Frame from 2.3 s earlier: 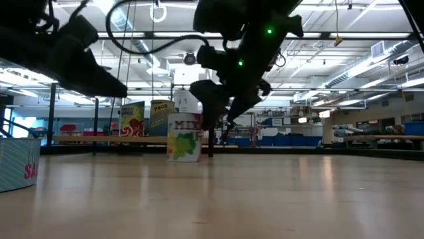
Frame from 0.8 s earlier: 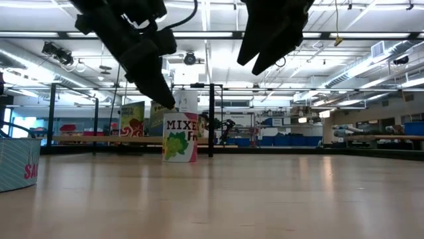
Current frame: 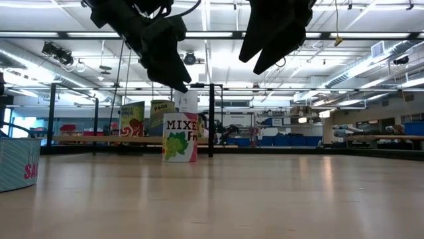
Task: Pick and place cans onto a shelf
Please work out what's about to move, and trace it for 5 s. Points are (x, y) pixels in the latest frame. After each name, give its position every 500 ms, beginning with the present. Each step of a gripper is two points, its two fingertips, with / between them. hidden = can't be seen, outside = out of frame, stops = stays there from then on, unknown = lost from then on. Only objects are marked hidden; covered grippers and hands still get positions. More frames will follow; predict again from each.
mixed fruit can: (180, 137) (180, 137) (180, 137) (166, 106) (153, 75) (141, 83) (137, 109) (139, 120) (140, 123) stops
robot's left gripper: (187, 91)/(190, 82) (190, 114)/(192, 106) (185, 126)/(188, 123) (184, 125)/(187, 121) (163, 58)/(162, 51) (142, 73)/(145, 73) (139, 104)/(140, 105) (145, 114)/(144, 114) (148, 116)/(147, 115) (146, 117)/(145, 117) (145, 117)/(144, 118)
robot's right gripper: (243, 62)/(256, 73) (245, 63)/(258, 74) (248, 64)/(260, 75) (249, 64)/(260, 75) (248, 65)/(259, 74) (242, 69)/(253, 75) (239, 77)/(249, 81) stops

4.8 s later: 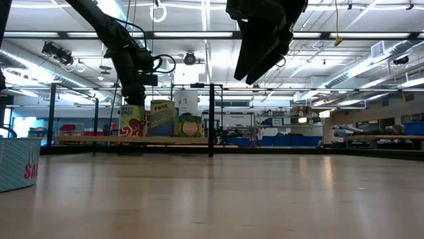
robot's left gripper: (145, 117)/(144, 118) (146, 112)/(145, 113) (147, 86)/(146, 86) (111, 64)/(115, 46) (118, 109)/(134, 104) (123, 116)/(136, 114) (123, 114)/(135, 113) (130, 92)/(141, 89) (131, 101)/(134, 101) (133, 107)/(133, 107) (131, 107)/(131, 107)
robot's right gripper: (238, 80)/(248, 83) (238, 79)/(249, 84) (239, 80)/(248, 83) (242, 71)/(250, 73) (264, 64)/(263, 71) (256, 67)/(257, 73) (257, 67)/(258, 73) (260, 64)/(259, 72) stops

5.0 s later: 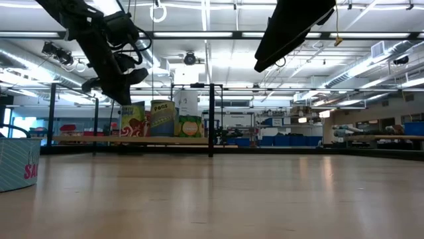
flat orange tin: hidden hidden hidden hidden hidden hidden hidden hidden (55, 96) (105, 81) (74, 139)
robot's left gripper: (130, 108)/(131, 108) (135, 100)/(135, 100) (133, 87)/(133, 87) (48, 94)/(48, 92) (27, 112)/(17, 101) (14, 120)/(4, 115) (7, 148)/outside (29, 149)/(1, 148) (78, 68)/(22, 70) (136, 63)/(108, 97) (75, 136)/(25, 152)
robot's right gripper: (258, 62)/(257, 71) (258, 62)/(257, 71) (262, 66)/(260, 73) (254, 59)/(256, 70) (250, 62)/(253, 73) (250, 62)/(254, 74) (249, 62)/(253, 74) (246, 64)/(251, 75) (266, 78)/(261, 80) (274, 101)/(268, 89) (264, 103)/(267, 97)

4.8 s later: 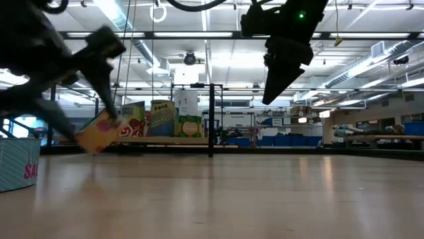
flat orange tin: (101, 131) (46, 136) (27, 132) (11, 145) (7, 145) hidden hidden hidden hidden hidden hidden
robot's left gripper: (113, 117)/(79, 140) (67, 128)/outside (64, 124)/outside (41, 142)/outside (42, 143)/outside (22, 114)/outside (10, 126)/(16, 110) outside outside outside outside
robot's right gripper: (265, 104)/(267, 94) (257, 100)/(262, 97) stops

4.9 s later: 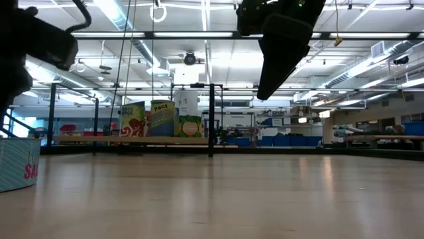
flat orange tin: hidden hidden hidden hidden hidden hidden hidden hidden (8, 159) (10, 157) (14, 129)
robot's left gripper: outside outside outside/(3, 125) outside outside outside outside/(10, 142) outside/(22, 132) outside/(22, 154) outside/(37, 153) outside/(16, 138)
robot's right gripper: (260, 99)/(264, 99) (260, 99)/(264, 99) (264, 98)/(266, 98) (267, 98)/(265, 97) stops

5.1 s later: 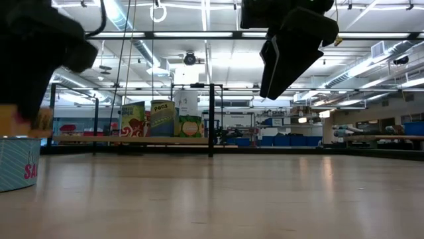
flat orange tin: (15, 121) (44, 98) (85, 104) (89, 115) (95, 120) (95, 124) (96, 127) (99, 130) (100, 130) (99, 130) (97, 130)
robot's left gripper: (5, 127)/(27, 120) (54, 97)/(30, 99) (92, 101)/(75, 105) (97, 114)/(81, 116) (102, 117)/(86, 122) (102, 121)/(85, 125) (101, 123)/(85, 128) (103, 121)/(83, 127) (98, 113)/(85, 120) (103, 127)/(103, 127) (96, 128)/(96, 128)
robot's right gripper: (270, 99)/(263, 96) (293, 107)/(279, 96) (289, 101)/(276, 92) (291, 101)/(280, 95) (298, 100)/(286, 98) (301, 100)/(288, 99) (300, 99)/(287, 99) (298, 99)/(286, 99) (297, 98)/(284, 98) (285, 95)/(275, 96) (285, 95)/(275, 96)

